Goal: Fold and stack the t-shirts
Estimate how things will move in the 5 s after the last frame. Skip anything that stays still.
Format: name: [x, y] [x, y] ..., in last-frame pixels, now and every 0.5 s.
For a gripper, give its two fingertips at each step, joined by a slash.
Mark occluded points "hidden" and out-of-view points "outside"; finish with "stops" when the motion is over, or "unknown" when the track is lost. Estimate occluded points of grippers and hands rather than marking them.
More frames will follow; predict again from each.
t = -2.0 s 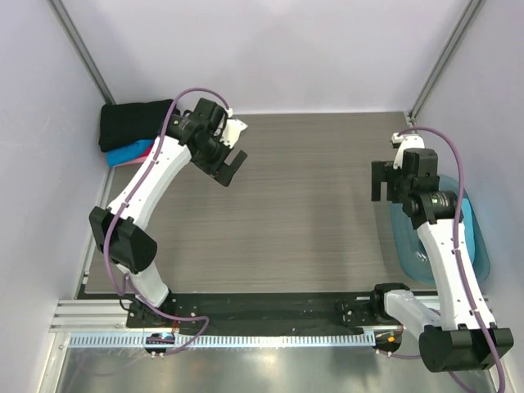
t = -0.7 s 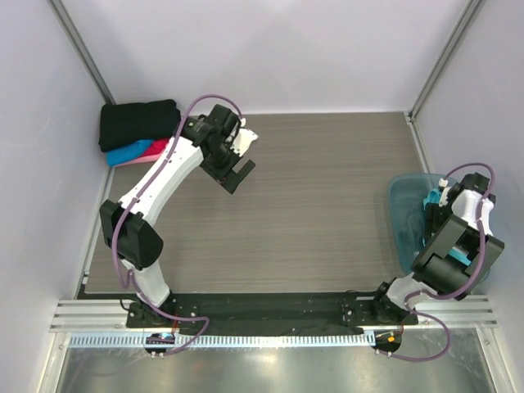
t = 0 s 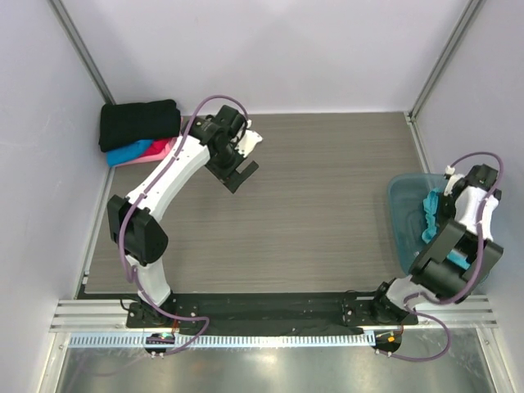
turquoise t-shirt: [449, 228] [417, 191] [333, 153] [264, 151] [263, 163] [280, 176] stops
robot's left gripper: [214, 171]/[235, 191] [188, 140]/[214, 154] [175, 153]/[199, 157] [171, 160]/[196, 163] [163, 170]/[189, 175] [171, 180]/[194, 183] [188, 192]/[205, 192] [194, 196]/[210, 195] [194, 196]/[210, 195] [195, 196]/[211, 195] [196, 191]/[212, 190]
robot's right gripper: [439, 230]/[440, 230] [441, 118]/[441, 118] [299, 90]/[299, 89] [261, 36]/[261, 36] [340, 135]/[343, 132] [292, 143]/[300, 131] [268, 162]/[272, 153] [265, 165]/[269, 155] [260, 165]/[264, 155] [270, 164]/[270, 164] [291, 169]/[295, 160]

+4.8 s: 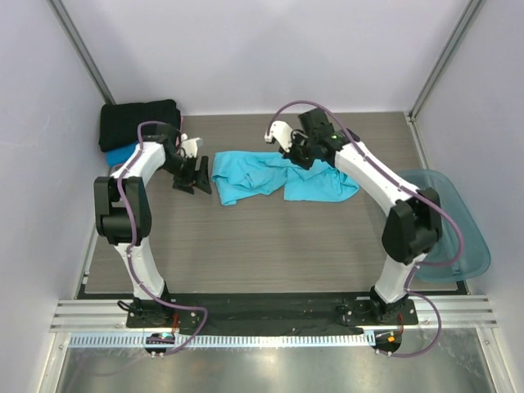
turquoise t-shirt: [280, 176] [280, 176] [280, 176] [280, 177] [280, 178] [274, 184] [259, 198] stops
robot's left gripper: [195, 193]/[211, 192] [211, 189]/[225, 187] [224, 197]/[231, 197] [225, 199]/[225, 199] [222, 198]/[223, 198] [207, 183]/[207, 183] [203, 188]/[212, 191] [201, 187]/[211, 189] [186, 189]/[196, 191] [185, 190]/[195, 192] [180, 191]/[191, 193]
robot's right gripper: [293, 163]/[293, 162] [280, 167]/[284, 159] [273, 159]/[278, 151] [261, 168]/[266, 159] [262, 165]/[263, 164] [278, 152]/[278, 152] [300, 194]/[301, 193] [287, 184]/[288, 176] [277, 236]/[278, 232] [276, 227]/[278, 221] [275, 225]/[279, 219]

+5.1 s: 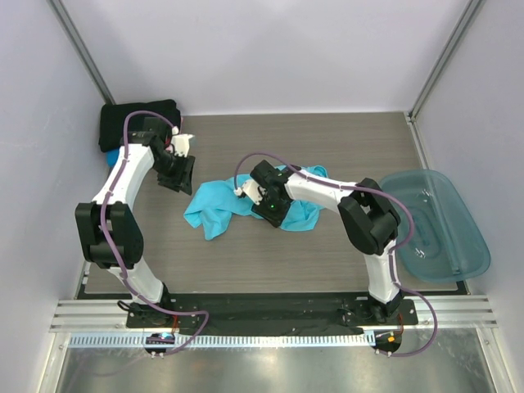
turquoise t-shirt: [259, 200] [259, 199] [260, 197] [264, 189] stops
robot's left gripper: [180, 191]/[191, 193] [181, 191]/[191, 192] [177, 181]/[188, 184] [185, 208]/[195, 213] [181, 221]/[192, 219] [191, 227]/[198, 222] [191, 226]/[197, 223] [194, 229]/[201, 226] [190, 229]/[197, 227] [188, 228]/[193, 227] [186, 216]/[186, 216]
robot's right gripper: [275, 226]/[279, 219] [277, 222]/[278, 221] [289, 186]/[289, 186] [294, 124]/[294, 124] [292, 112]/[293, 112] [292, 112]/[292, 112] [291, 113]/[291, 113] [294, 113]/[294, 113] [298, 118]/[298, 118] [298, 118]/[298, 118] [302, 115]/[302, 115]

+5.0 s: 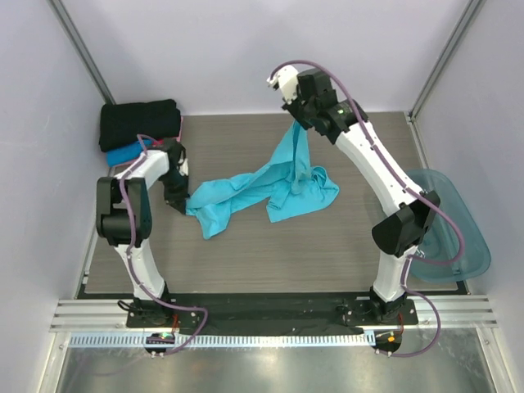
turquoise t-shirt: [266, 186] [258, 156] [274, 138] [276, 196] [260, 222] [257, 220] [260, 212] [264, 202] stops
robot's left gripper: [184, 212]/[184, 212] [136, 148]/[136, 148] [103, 125]/[103, 125] [65, 131]/[65, 131] [118, 137]/[118, 137] [165, 156]/[165, 156] [173, 144]/[173, 144] [184, 136]/[184, 136] [185, 136]/[185, 136] [182, 132]/[182, 132] [178, 140]/[178, 140]
robot's right gripper: [304, 112]/[304, 112] [352, 67]/[352, 67] [410, 58]/[410, 58] [486, 103]/[486, 103] [392, 103]/[392, 103] [329, 137]/[329, 137] [323, 124]/[323, 124] [324, 112]/[325, 112] [326, 119]/[326, 119] [331, 116]/[331, 116] [333, 135]/[333, 135]

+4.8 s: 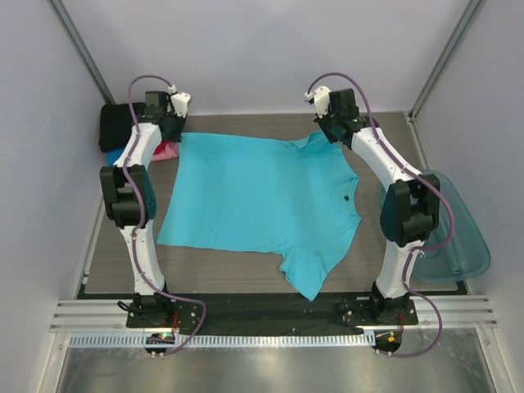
turquoise t-shirt: [264, 200] [264, 201] [264, 209] [265, 216] stops
robot's left gripper: [180, 137]/[180, 137] [177, 137]/[177, 137] [176, 146]/[176, 146] [173, 164]/[175, 165] [164, 136]/[170, 137] [183, 152]/[187, 153] [191, 150]/[195, 151] [186, 160]/[192, 162] [180, 163]/[186, 165] [183, 168]/[184, 168] [177, 178]/[179, 179]
robot's right gripper: [332, 132]/[332, 132] [338, 139]/[338, 139] [341, 157]/[341, 157] [334, 188]/[339, 185] [336, 186]/[342, 182] [339, 177]/[344, 175] [345, 177]/[348, 176] [344, 171]/[347, 170] stops

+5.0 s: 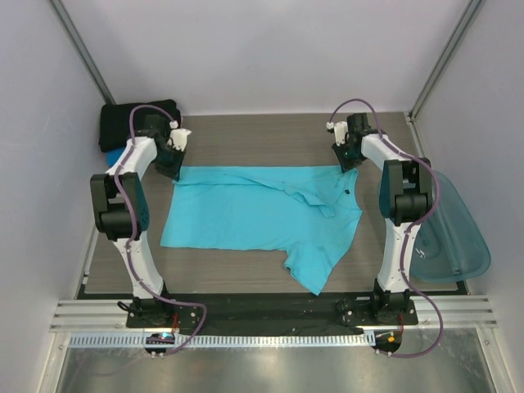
turquoise t-shirt: [267, 214] [267, 214] [267, 214] [267, 214] [270, 212] [272, 210] [272, 210] [272, 210] [272, 210] [272, 210] [277, 197]
robot's left gripper: [177, 179]/[178, 179] [175, 199]/[178, 200] [176, 160]/[181, 161] [174, 162]/[181, 163] [180, 167]/[182, 167] [183, 167]/[183, 167] stops
robot's right gripper: [344, 171]/[346, 170] [344, 171]/[346, 170] [343, 171]/[345, 170] [342, 171]/[346, 169] [344, 170]/[348, 168] [354, 165]/[361, 162] [356, 164]/[365, 161] [353, 156]/[363, 153] [349, 159]/[359, 157] [350, 163]/[353, 162] [358, 150]/[358, 150]

